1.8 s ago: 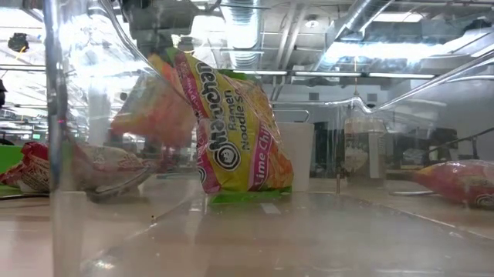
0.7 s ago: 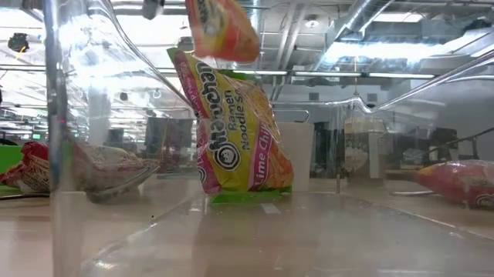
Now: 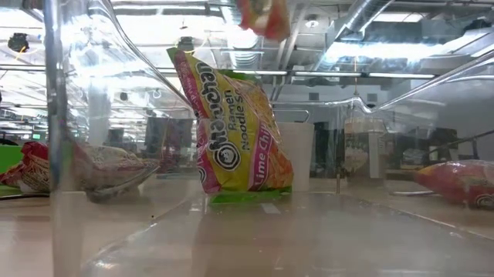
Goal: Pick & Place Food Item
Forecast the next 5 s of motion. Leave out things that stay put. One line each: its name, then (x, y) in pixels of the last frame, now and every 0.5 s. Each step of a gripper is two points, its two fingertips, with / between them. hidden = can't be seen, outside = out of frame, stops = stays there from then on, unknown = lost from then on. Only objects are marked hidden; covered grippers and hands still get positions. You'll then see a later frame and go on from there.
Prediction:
orange chicken ramen packet: (261, 0) (301, 0) (324, 0) (311, 18) (294, 42) (296, 86) (297, 103) (298, 115) (299, 125) (302, 124) (303, 122)
left gripper: outside outside outside outside (273, 0)/(284, 0) (282, 18)/(295, 17) (285, 34)/(299, 32) (285, 45)/(301, 45) (279, 46)/(304, 40) outside outside

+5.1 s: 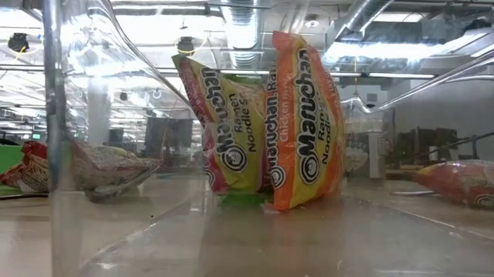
maroon roast beef ramen packet: (76, 168) (76, 168) (76, 168) (76, 168) (76, 168) (76, 168) (74, 166) (71, 163) (80, 155) (109, 144) (138, 132)
left gripper: outside outside outside (158, 65)/(171, 75) (133, 128)/(153, 128) (110, 154)/(150, 156) (111, 158)/(146, 160) (115, 160)/(140, 162) (124, 150)/(139, 151) (134, 124)/(148, 124) (145, 98)/(157, 96)

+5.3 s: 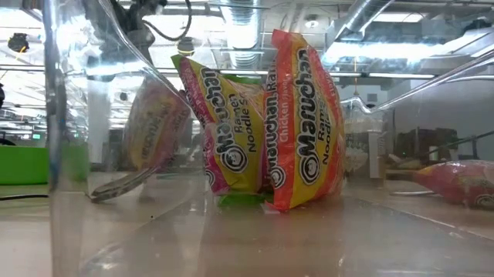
orange chicken ramen packet: (303, 122) (303, 122) (303, 122) (303, 122) (303, 122) (303, 122) (305, 122) (307, 122) (316, 119) (336, 116) (344, 117)
maroon roast beef ramen packet: (156, 125) (177, 85) (192, 47) (207, 28) (222, 12) (238, 0) (251, 13) (254, 34) (262, 41) (277, 73) (286, 123)
left gripper: (151, 83)/(162, 80) (168, 43)/(178, 39) (181, 7)/(192, 6) outside outside outside outside outside outside outside outside

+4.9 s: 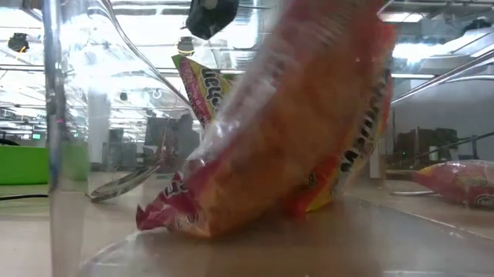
orange chicken ramen packet: (343, 117) (349, 118) (350, 119) (350, 119) (350, 119) (350, 119) (351, 119) (353, 120) (356, 121) (359, 123) (360, 123)
maroon roast beef ramen packet: (284, 123) (296, 123) (297, 123) (298, 124) (298, 124) (299, 125) (294, 122) (288, 121) (286, 122) stops
yellow-green lime chili ramen packet: (240, 132) (240, 132) (240, 132) (240, 132) (240, 132) (240, 132) (240, 132) (238, 132) (234, 130) (230, 129) (228, 129)
right gripper: outside outside outside outside outside outside outside (309, 31)/(336, 39) (306, 41)/(328, 47) (303, 51)/(321, 56) (297, 55)/(315, 59)

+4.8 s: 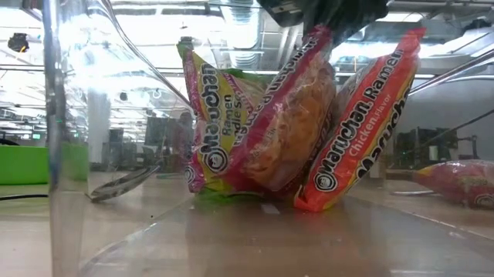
maroon roast beef ramen packet: (283, 122) (282, 119) (295, 115) (295, 122) stops
right gripper: (301, 54)/(316, 58) (292, 55)/(313, 60) (299, 71)/(345, 77) (315, 38)/(355, 35) outside outside outside (466, 20)/(482, 17) (466, 53)/(480, 48) (464, 64)/(487, 58) (482, 79)/(492, 73)

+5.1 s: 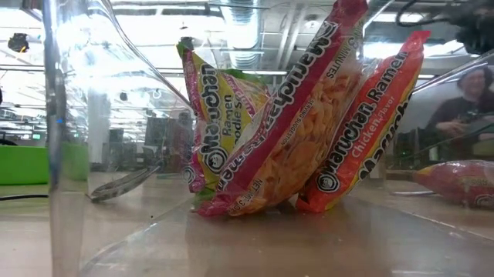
red ramen packet: (468, 183) (468, 183) (466, 183) (461, 177) (453, 162) (474, 124) (439, 23) hidden hidden hidden (287, 0)
right gripper: (486, 83)/(492, 77) outside outside (492, 149)/(492, 153) (492, 127)/(492, 133) (492, 75)/(492, 80) outside outside outside outside outside

